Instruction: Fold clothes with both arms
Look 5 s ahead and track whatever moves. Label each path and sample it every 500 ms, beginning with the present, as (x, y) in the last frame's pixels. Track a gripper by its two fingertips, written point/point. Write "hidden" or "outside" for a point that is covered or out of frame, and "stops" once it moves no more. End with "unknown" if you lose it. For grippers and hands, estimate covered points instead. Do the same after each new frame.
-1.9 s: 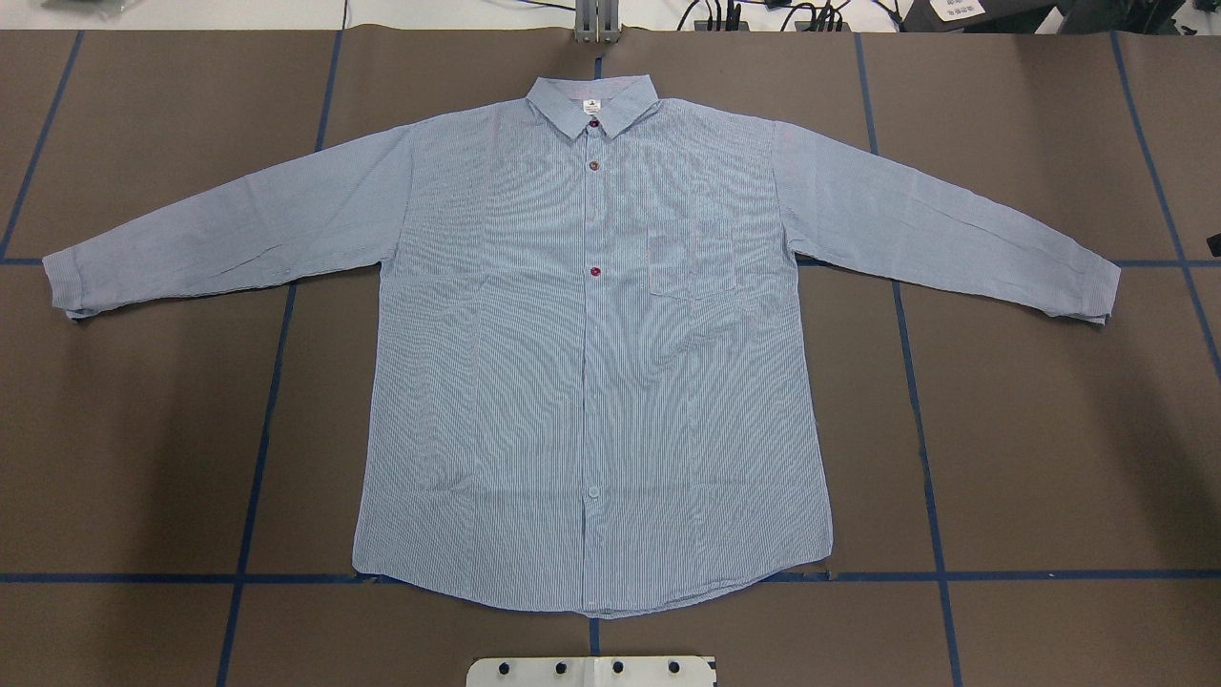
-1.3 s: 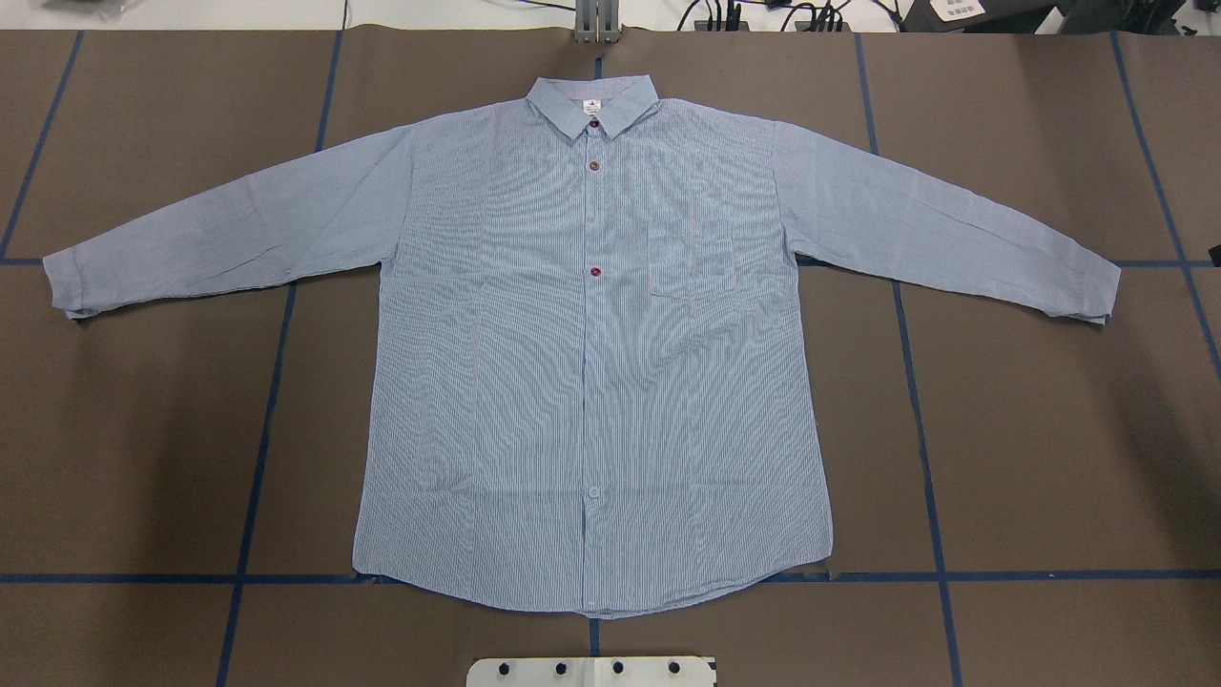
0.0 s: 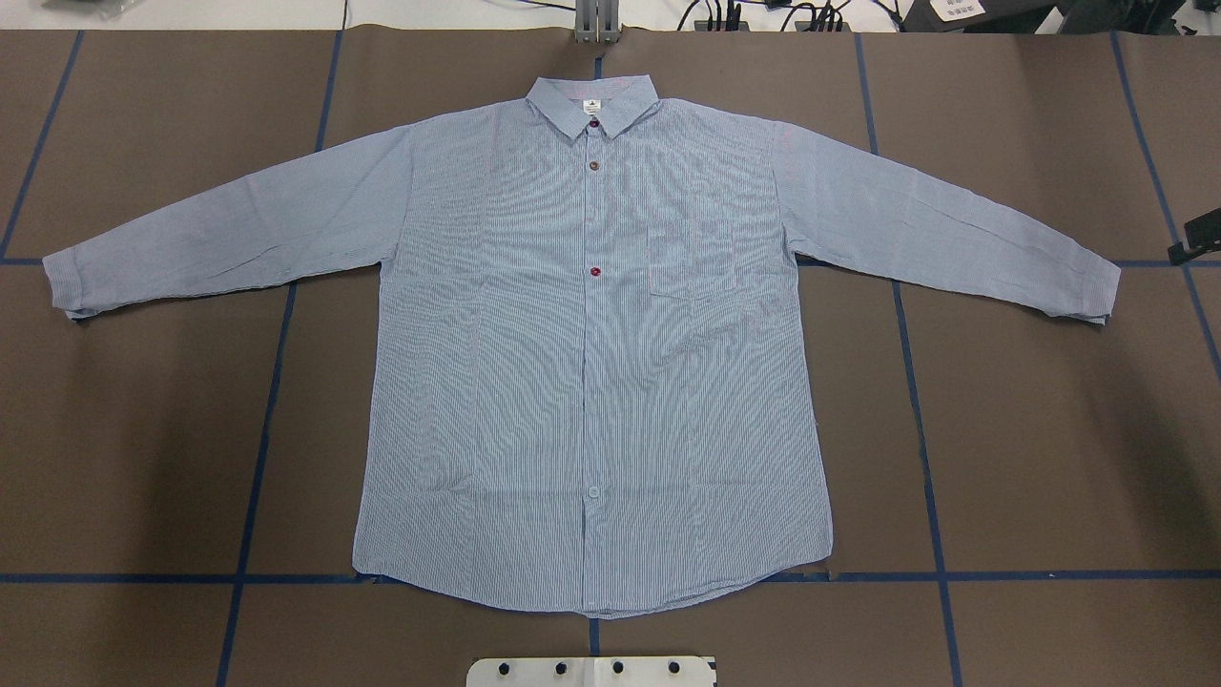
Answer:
light blue striped shirt: (589, 332) (589, 332) (589, 332) (589, 332) (589, 332) (589, 332) (586, 332) (581, 332) (567, 336) (554, 339) (543, 342)
robot's right gripper: (1173, 258)/outside (1082, 246)/(1142, 281) (1065, 273)/(1118, 308) (1067, 291)/(1114, 320) (1073, 299)/(1108, 320) (1076, 301)/(1107, 320) (1082, 307)/(1083, 307) (1023, 262)/(1023, 263) (820, 195)/(820, 196) (652, 168)/(653, 168) (540, 175)/(541, 175)

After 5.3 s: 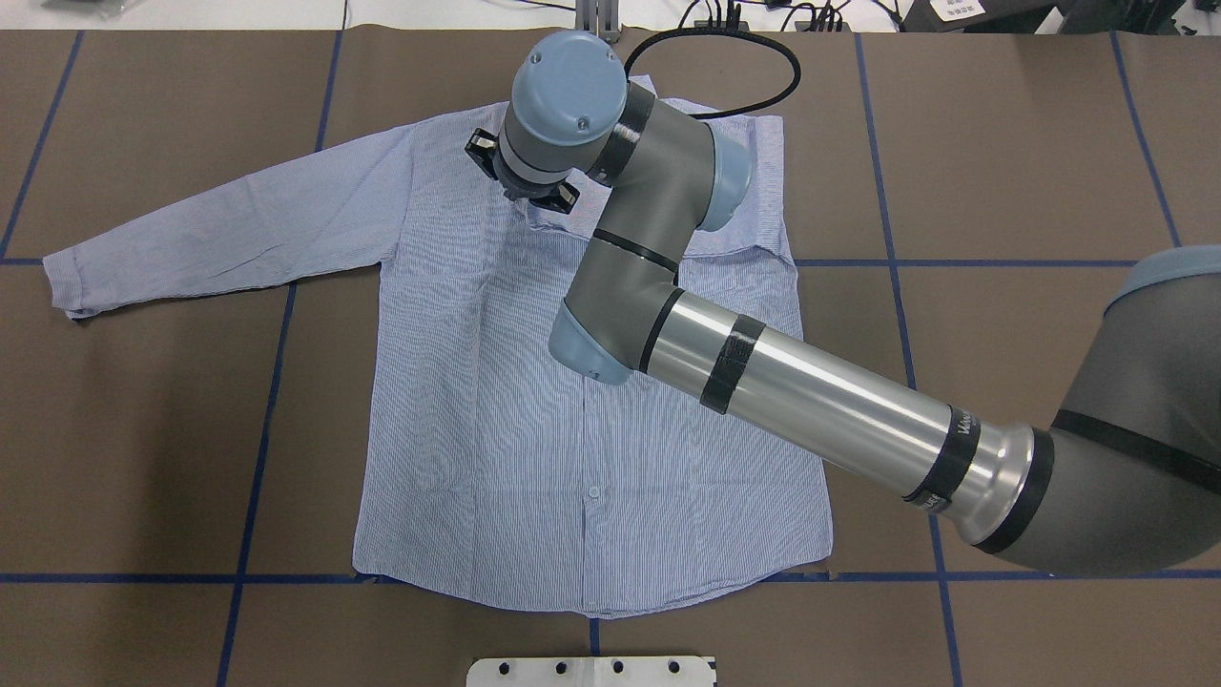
robot's left gripper: outside outside outside outside/(42, 243) outside/(56, 270) outside/(48, 280) (24, 274)/(71, 262) (40, 284)/(83, 274) (62, 287)/(88, 281) (127, 234)/(127, 234) (261, 152)/(261, 152)
robot's right gripper: (513, 192)/(513, 192) (483, 204)/(492, 210) (428, 188)/(483, 230) (478, 163)/(537, 213) (579, 136)/(635, 189) (598, 136)/(653, 188) (602, 139)/(657, 191) (604, 144)/(659, 196) (600, 143)/(655, 195) (599, 141)/(655, 193) (654, 128)/(708, 181)

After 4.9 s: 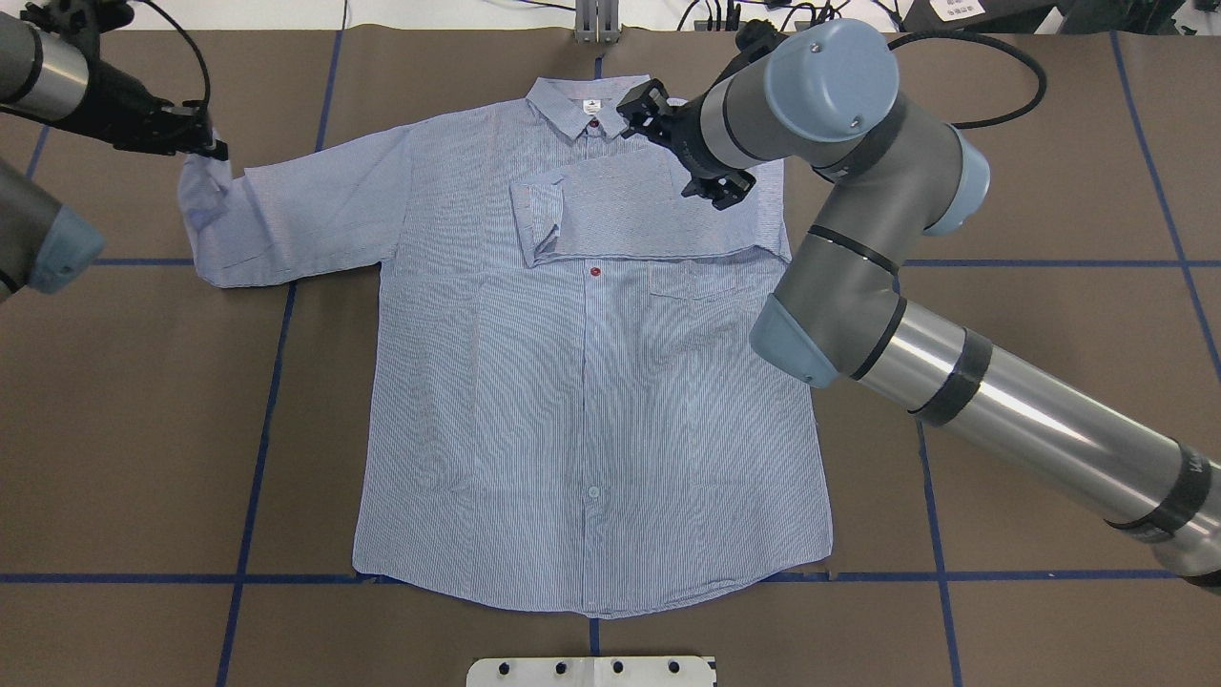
light blue striped shirt: (561, 343) (577, 348) (589, 354) stops
robot's left gripper: (227, 158)/(228, 158) (430, 161)/(430, 160) (618, 193)/(618, 193) (686, 211)/(688, 210) (685, 216)/(725, 190) (621, 239)/(682, 194) (513, 280)/(576, 239) (472, 286)/(538, 254) stops
robot's right gripper: (632, 134)/(686, 187) (790, 106)/(845, 157) (905, 110)/(961, 158) (927, 122)/(984, 169) (921, 123)/(978, 169) (815, 197)/(870, 247) (749, 370)/(807, 421) (760, 472)/(816, 518) (778, 487)/(830, 531) (790, 505)/(842, 548) (791, 517)/(839, 557)

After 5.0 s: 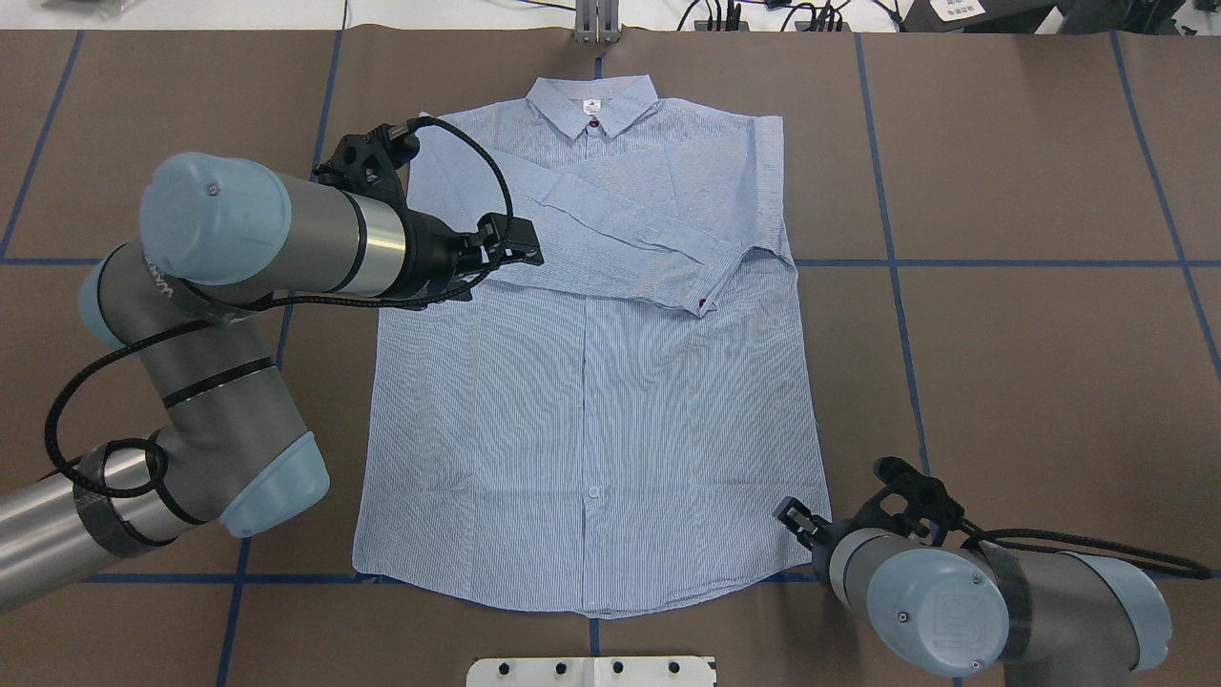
robot's left gripper: (473, 289)/(538, 257) (473, 289)/(539, 256) (468, 307)/(533, 270) (403, 428)/(471, 397) (351, 521)/(418, 494) (343, 551)/(402, 527) (343, 554)/(396, 534) (345, 559)/(393, 540) (352, 558)/(385, 545) (363, 557)/(380, 550) (364, 557)/(365, 556)
robot's right gripper: (791, 518)/(839, 557) (803, 528)/(826, 547) (816, 542)/(817, 543) stops

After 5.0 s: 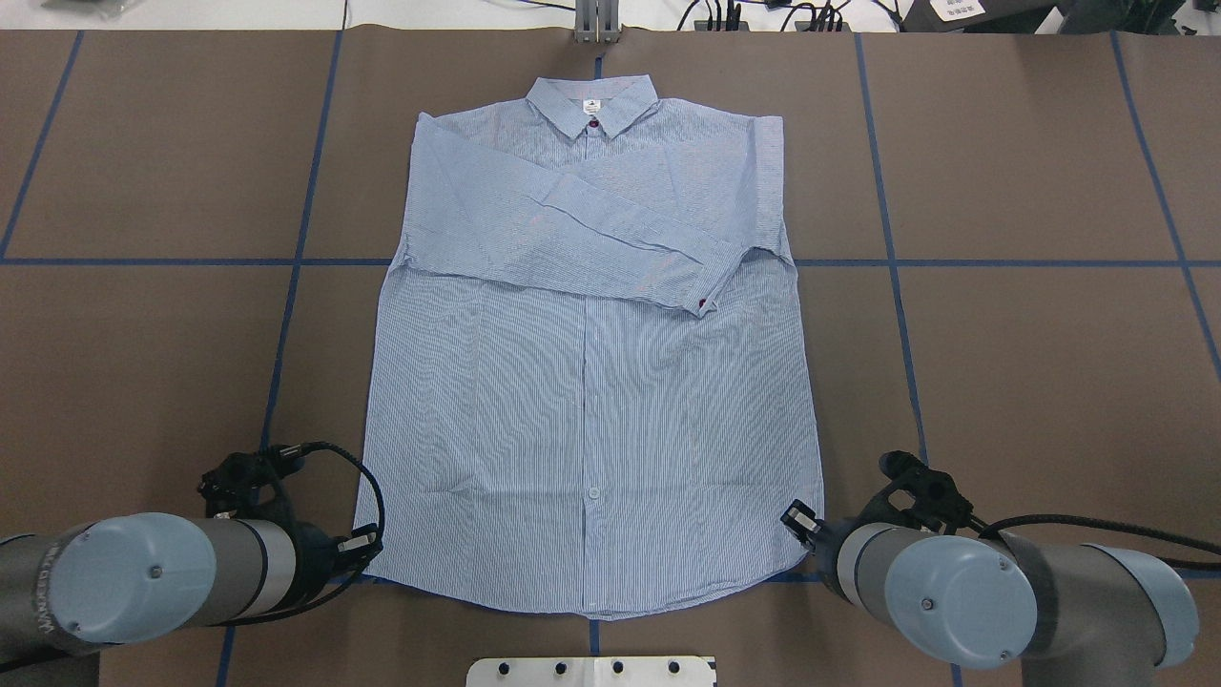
light blue striped shirt: (593, 359) (591, 366) (590, 332) (590, 298) (588, 260) (588, 238) (590, 232) stops
robot's left gripper: (363, 558)/(364, 557) (365, 571)/(367, 570) (392, 494)/(393, 493) (350, 352)/(351, 351) (342, 289)/(343, 288) (353, 212)/(354, 211) (374, 191)/(374, 190) (395, 167)/(396, 166) (393, 152)/(393, 151) (392, 144)/(392, 143) (382, 138)/(392, 127)
robot's right gripper: (810, 540)/(811, 540) (826, 526)/(827, 527) (828, 437)/(829, 438) (823, 326)/(824, 327) (806, 240)/(807, 241) (814, 169)/(815, 170) (801, 147)/(801, 148) (776, 133)/(777, 134) (765, 121)/(765, 122) stops

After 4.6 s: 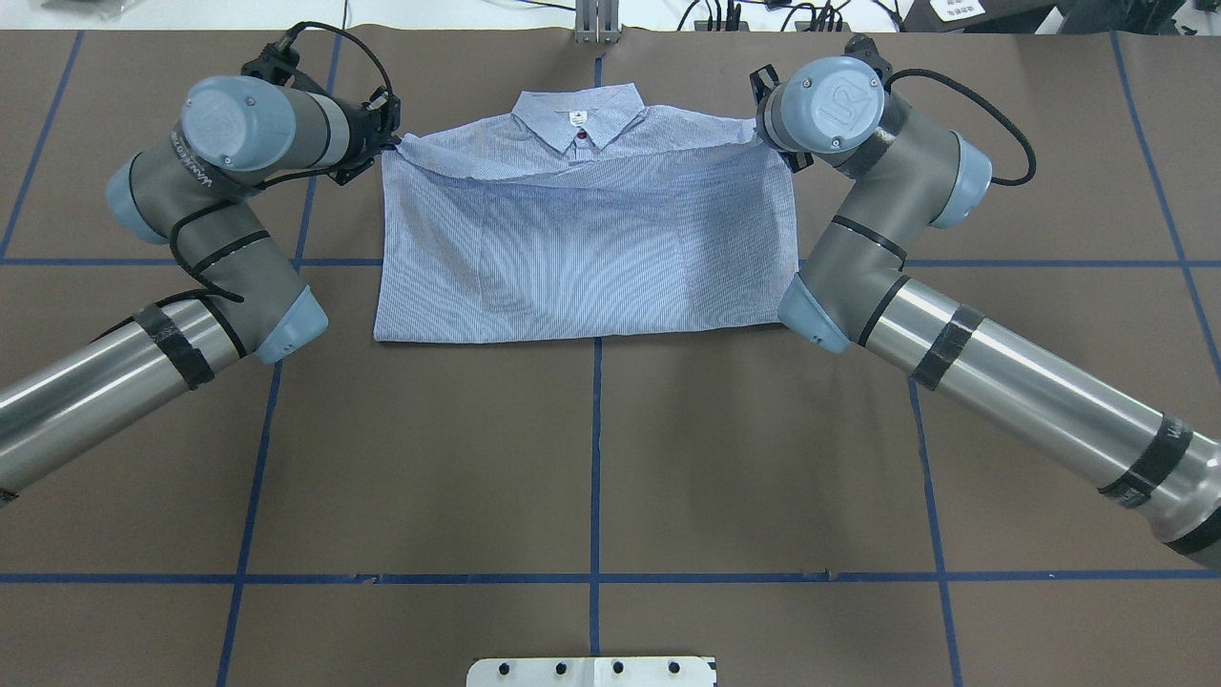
light blue striped shirt: (589, 223) (589, 223) (589, 223) (589, 223) (589, 223) (589, 223) (589, 223) (589, 223) (589, 223) (588, 236) (622, 332)
robot's left gripper: (393, 141)/(395, 140) (378, 137)/(390, 125) (373, 120)/(386, 105) (367, 109)/(380, 94) (355, 109)/(369, 93) (353, 110)/(366, 94) (353, 110)/(366, 94) (353, 110)/(366, 94) (352, 110)/(365, 95) (355, 106)/(369, 90) (351, 121)/(365, 104)
robot's right gripper: (767, 124)/(768, 124) (769, 118)/(773, 127) (786, 110)/(791, 123) (773, 135)/(782, 154) (765, 232)/(783, 265) (779, 275)/(799, 309) (783, 287)/(803, 318) (784, 295)/(804, 326) (789, 308)/(795, 316) (784, 338)/(784, 339) (756, 477)/(757, 478)

